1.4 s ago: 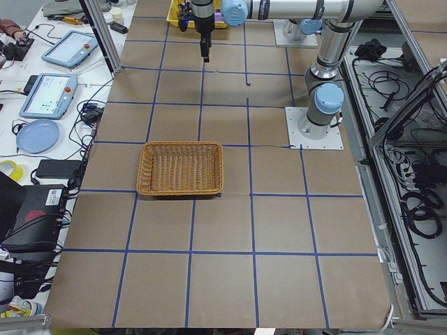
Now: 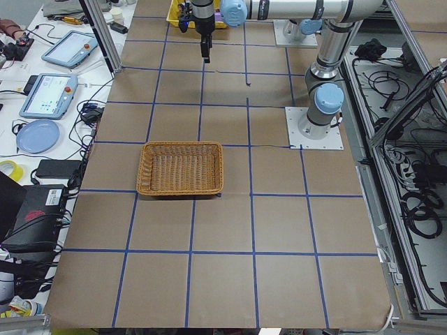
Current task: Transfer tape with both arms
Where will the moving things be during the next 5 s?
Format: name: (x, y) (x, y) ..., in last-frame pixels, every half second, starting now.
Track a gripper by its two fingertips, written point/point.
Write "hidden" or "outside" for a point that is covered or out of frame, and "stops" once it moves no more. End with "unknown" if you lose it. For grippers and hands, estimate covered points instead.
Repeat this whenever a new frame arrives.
yellow tape roll: hidden hidden hidden hidden hidden hidden hidden hidden hidden (186, 45) (181, 58)
robot's right gripper: outside outside outside (198, 3)/outside (202, 11)/(199, 5) (204, 14)/(202, 10) (201, 12)/(201, 10) (193, 3)/(192, 1) (187, 19)/(187, 17) (187, 44)/(187, 42) (181, 58)/(181, 56)

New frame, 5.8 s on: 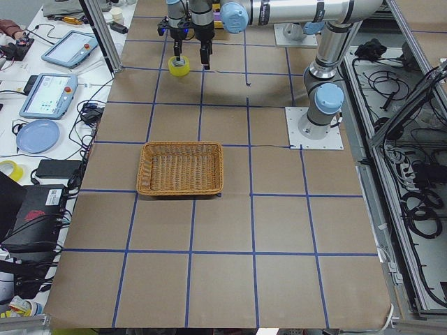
yellow tape roll: (179, 66) (179, 66) (179, 66) (179, 66) (179, 66) (179, 66) (179, 66) (178, 67) (178, 69) (177, 77) (175, 101)
robot's left gripper: (208, 70)/(210, 56) (207, 68)/(209, 53) (200, 63)/(201, 48) (188, 59)/(189, 45) (179, 64)/(180, 50) (177, 74)/(178, 59) (177, 79)/(178, 65) (178, 79)/(178, 69) (179, 76)/(179, 72) (173, 85)/(174, 82) (172, 111)/(173, 107)
robot's right gripper: (179, 61)/(180, 54) (184, 41)/(185, 31) (200, 6)/outside outside stops

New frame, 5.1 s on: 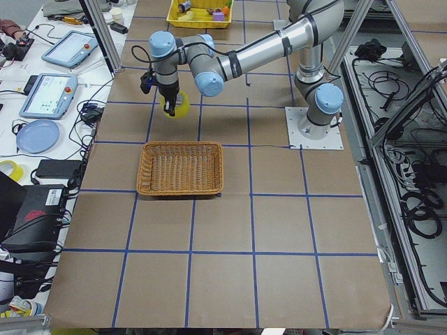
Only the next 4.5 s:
yellow tape roll: (175, 104) (179, 128) (182, 152) (184, 165) stops
robot's left gripper: (173, 115)/(174, 111) (181, 153)/(182, 148) (181, 172)/(182, 168) (181, 178)/(182, 173) (173, 175)/(177, 160) (173, 133)/(175, 116) (189, 87)/(189, 71) (204, 67)/(205, 53) (208, 62)/(210, 48) (209, 62)/(211, 48)

